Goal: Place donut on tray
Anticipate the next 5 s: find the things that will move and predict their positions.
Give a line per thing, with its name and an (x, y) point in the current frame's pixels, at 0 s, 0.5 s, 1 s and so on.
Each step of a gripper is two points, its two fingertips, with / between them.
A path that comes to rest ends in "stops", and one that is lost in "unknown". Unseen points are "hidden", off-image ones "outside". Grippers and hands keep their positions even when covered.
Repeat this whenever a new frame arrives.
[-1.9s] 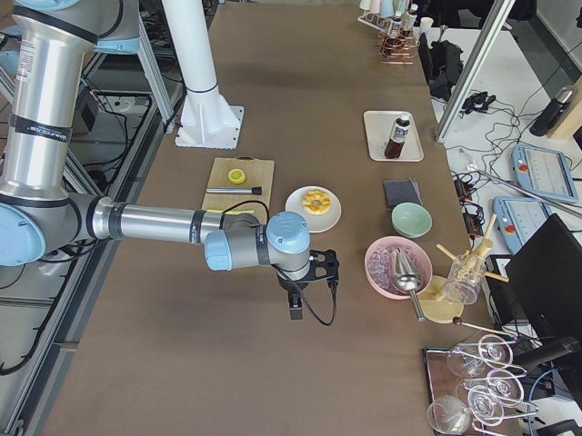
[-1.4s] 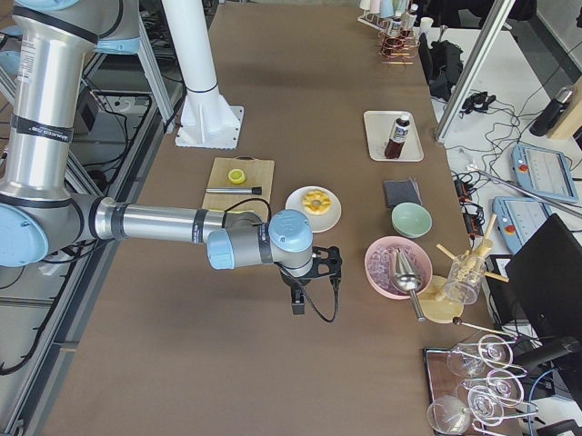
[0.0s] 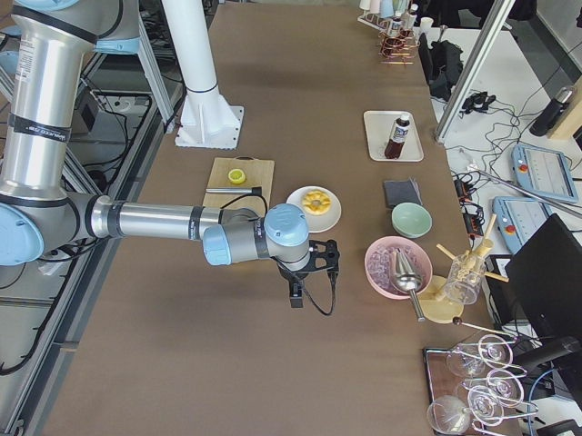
white round plate: (313, 209) (313, 209) (313, 209) (313, 209) (313, 209) (313, 209) (313, 209) (314, 206) (320, 188) (327, 171) (331, 142)
yellow donut: (316, 202) (316, 202) (316, 202) (316, 202) (316, 202) (316, 202) (316, 202) (317, 198) (323, 182) (329, 165) (333, 138)
robot's left gripper: outside outside outside outside outside outside outside outside outside outside (330, 20)/(329, 25)
robot's right gripper: (298, 269)/(299, 300) (298, 270)/(299, 301) (298, 269)/(299, 301) (300, 255)/(300, 285) (305, 243)/(304, 269) (317, 236)/(315, 259) (317, 225)/(314, 245) (315, 225)/(313, 239) (315, 227)/(314, 228) (321, 198)/(321, 199) (325, 164)/(325, 164)

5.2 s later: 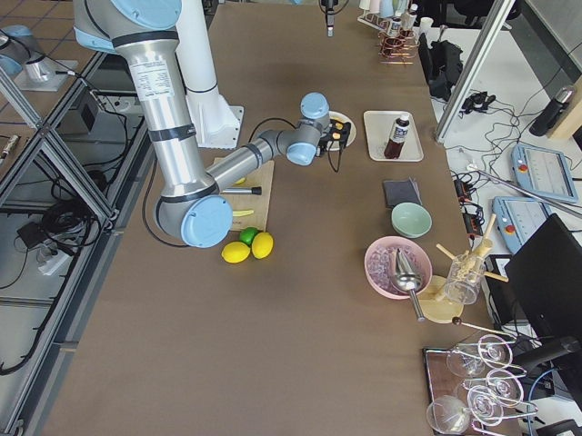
white round plate: (332, 131) (329, 117) (327, 103) (325, 89) (324, 89) (324, 89) (324, 89) (324, 89) (325, 91) (344, 98) (366, 107)
yellow donut: (334, 127) (332, 114) (329, 100) (327, 87) (327, 88) (327, 88) (326, 88) (327, 89) (331, 89) (350, 97) (372, 107)
robot's left gripper: (329, 33)/(330, 37) (314, 63)/(321, 67) (304, 78)/(310, 82) (304, 79)/(309, 83) (305, 80)/(308, 83) (308, 79)/(311, 82) (310, 80)/(310, 81) (310, 81)/(310, 81) (312, 79)/(312, 80) (333, 82)/(334, 82) (356, 95)/(356, 95)
robot's right gripper: (325, 149)/(324, 150) (319, 122)/(319, 123) (315, 106)/(315, 107) (314, 101)/(313, 102) (313, 102)/(313, 102) (312, 100)/(312, 101) (312, 101)/(312, 101) (312, 95)/(310, 99) (316, 88)/(308, 106) (321, 99)/(312, 118) (328, 134)/(323, 154)

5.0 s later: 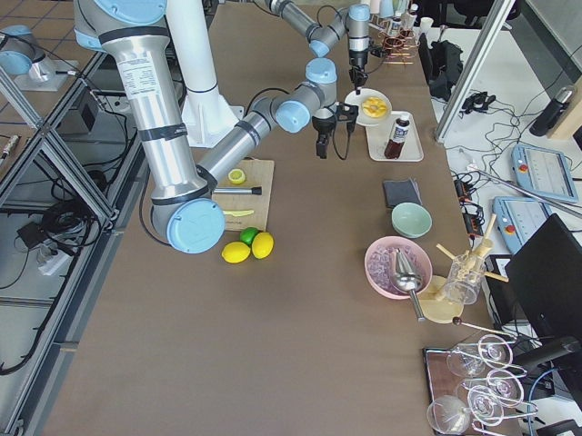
white round plate: (367, 107) (375, 114) (383, 120) (388, 125) stops
yellow donut: (374, 107) (381, 113) (389, 118) (395, 122) stops
robot's left gripper: (357, 95)/(357, 95) (369, 102)/(370, 102) (377, 109)/(377, 109) (376, 114)/(377, 114) (376, 109)/(382, 112) (358, 72)/(363, 80) (344, 19)/(342, 30) outside/(327, 1) outside stops
robot's right gripper: (328, 136)/(323, 156) (325, 174)/(324, 197) (321, 190)/(320, 214) (322, 193)/(321, 217) (321, 195)/(320, 219) (321, 204)/(321, 228) (324, 222)/(327, 249) (316, 245)/(320, 273) (303, 259)/(306, 289) (296, 267)/(298, 298) (295, 269)/(297, 299)

